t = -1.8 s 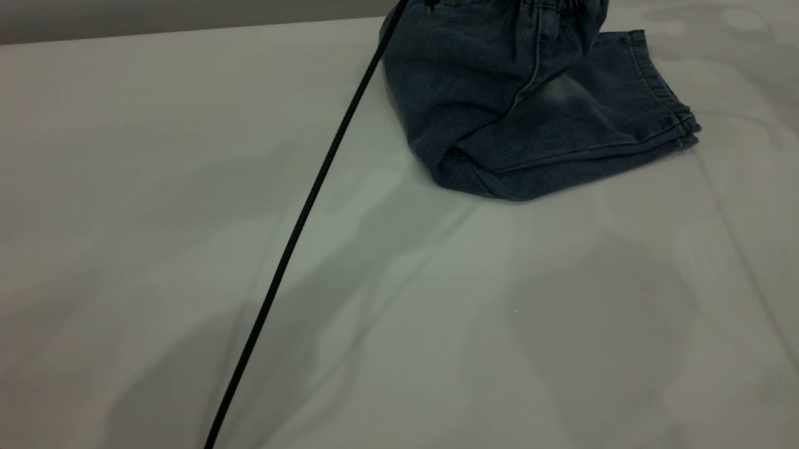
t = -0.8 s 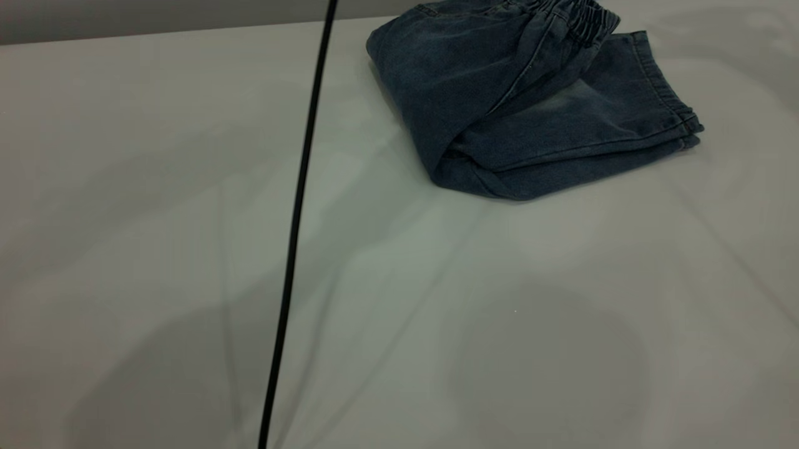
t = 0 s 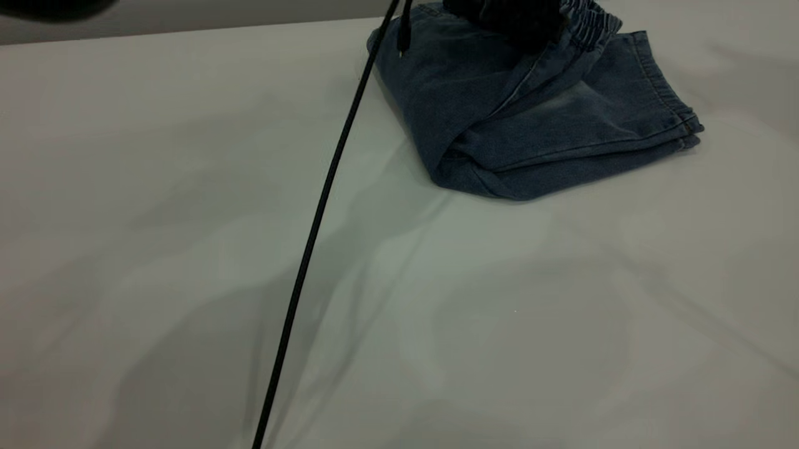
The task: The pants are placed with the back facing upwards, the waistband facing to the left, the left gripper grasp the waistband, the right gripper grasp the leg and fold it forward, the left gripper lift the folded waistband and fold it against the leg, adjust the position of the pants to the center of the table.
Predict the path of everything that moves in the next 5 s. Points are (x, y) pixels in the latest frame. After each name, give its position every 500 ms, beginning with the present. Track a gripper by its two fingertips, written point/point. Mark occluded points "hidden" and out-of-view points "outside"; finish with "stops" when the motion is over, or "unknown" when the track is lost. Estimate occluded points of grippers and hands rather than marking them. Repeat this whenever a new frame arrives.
blue denim pants: (523, 96) (517, 101) (482, 133) stops
robot's left gripper: (503, 31)/(538, 51) (466, 101)/(499, 122) (432, 99)/(465, 121) outside/(497, 17) outside outside outside outside outside outside outside

